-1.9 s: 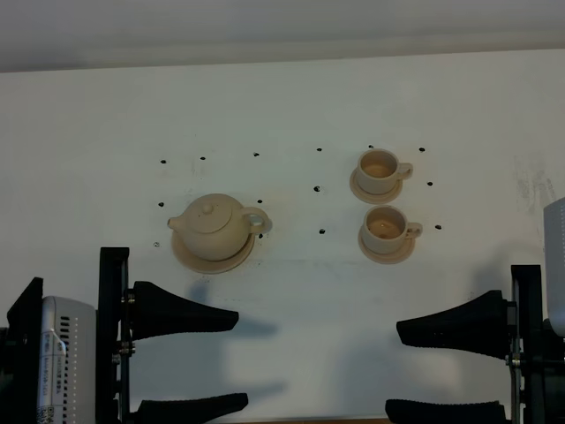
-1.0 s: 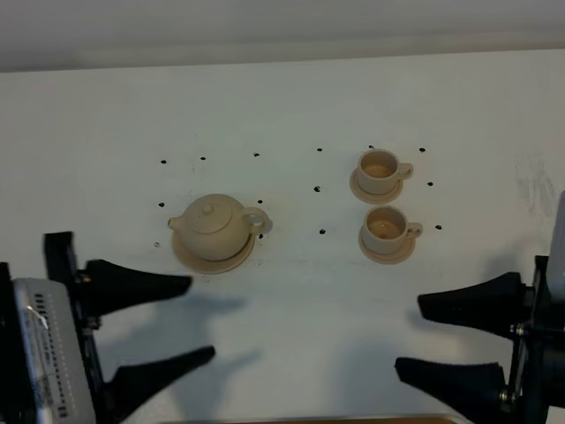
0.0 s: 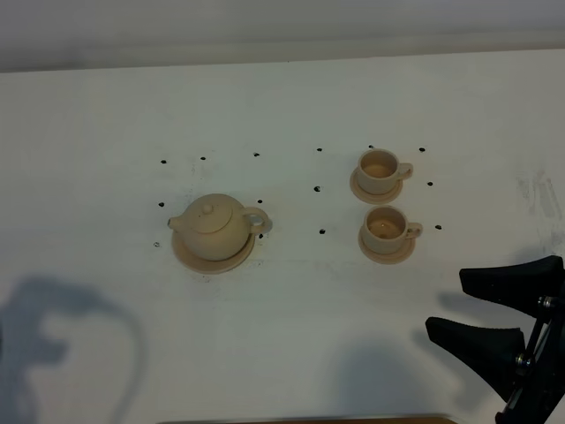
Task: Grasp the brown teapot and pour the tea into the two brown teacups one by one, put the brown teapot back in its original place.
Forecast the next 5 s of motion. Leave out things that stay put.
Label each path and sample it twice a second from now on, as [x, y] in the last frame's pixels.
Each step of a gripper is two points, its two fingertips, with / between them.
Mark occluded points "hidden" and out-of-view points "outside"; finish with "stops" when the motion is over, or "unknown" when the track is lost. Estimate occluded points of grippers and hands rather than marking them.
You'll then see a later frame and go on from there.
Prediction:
right gripper: [461, 280]/[426, 326] [462, 279]/[427, 324] [461, 279]/[426, 322] [458, 276]/[421, 312] [455, 264]/[417, 296] [439, 240]/[401, 269] [428, 226]/[390, 254] [425, 217]/[388, 244] [419, 218]/[382, 242] [464, 198]/[425, 220] [501, 183]/[459, 202]

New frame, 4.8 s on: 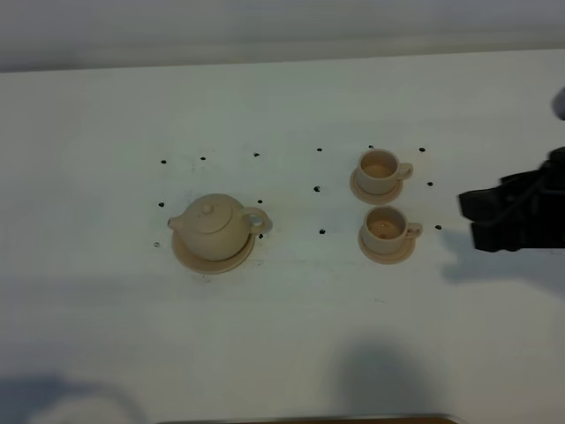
left gripper: outside outside [29, 277]/[61, 288] [56, 247]/[85, 256] [67, 225]/[95, 232] [74, 207]/[100, 213] [77, 199]/[102, 204] [82, 202]/[106, 208] [86, 188]/[109, 194] [123, 157]/[143, 167] [186, 118]/[203, 132]

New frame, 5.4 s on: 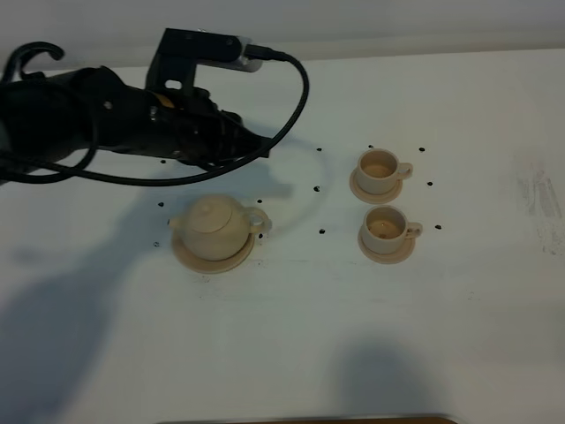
left gripper: [221, 123]/[238, 128] [243, 133]/[260, 137] [253, 145]/[270, 148] [254, 155]/[270, 159] [254, 164]/[268, 174] [254, 177]/[265, 197] [253, 181]/[262, 205] [252, 183]/[260, 210] [252, 191]/[261, 218] [252, 194]/[259, 221] [257, 192]/[264, 218]

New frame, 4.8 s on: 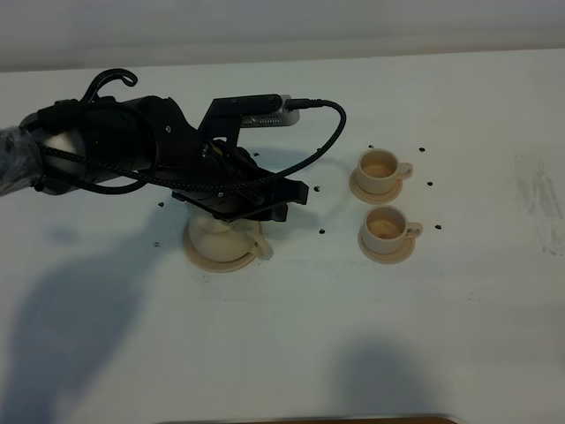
left gripper: [252, 192]/[260, 217] [263, 194]/[270, 219] [262, 202]/[268, 227] [261, 212]/[264, 236] [255, 221]/[256, 247] [244, 225]/[247, 251] [232, 228]/[236, 255] [224, 226]/[230, 250] [218, 220]/[228, 241] [222, 237]/[235, 257] [210, 241]/[225, 261]

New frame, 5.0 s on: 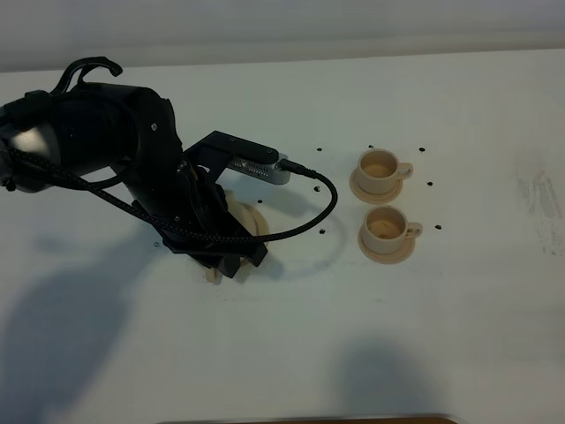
left gripper: [209, 241]/[224, 261] [198, 245]/[214, 264] [187, 245]/[204, 263] [173, 236]/[192, 257] [156, 225]/[176, 252] [155, 221]/[177, 250] [170, 224]/[192, 253] [176, 230]/[197, 258] [179, 234]/[200, 262] [181, 236]/[202, 264] [184, 240]/[204, 265]

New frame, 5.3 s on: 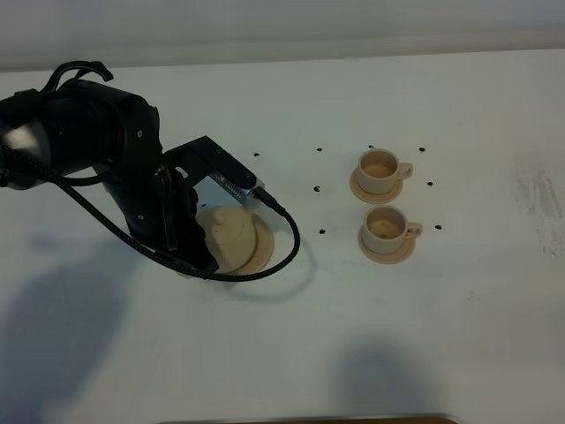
brown teapot: [220, 239] [220, 239] [221, 239] [224, 232] [233, 212] [243, 185] [267, 149] [293, 133] [305, 126] [312, 117] [316, 117]
left gripper: [185, 242]/[205, 266] [191, 249]/[202, 264] [195, 253]/[202, 262] [196, 247]/[203, 256] [201, 227]/[209, 236] [208, 198]/[216, 207] [229, 160]/[236, 168] [253, 138]/[258, 148] [264, 129]/[268, 139] [271, 121]/[275, 131] [277, 123]/[281, 132]

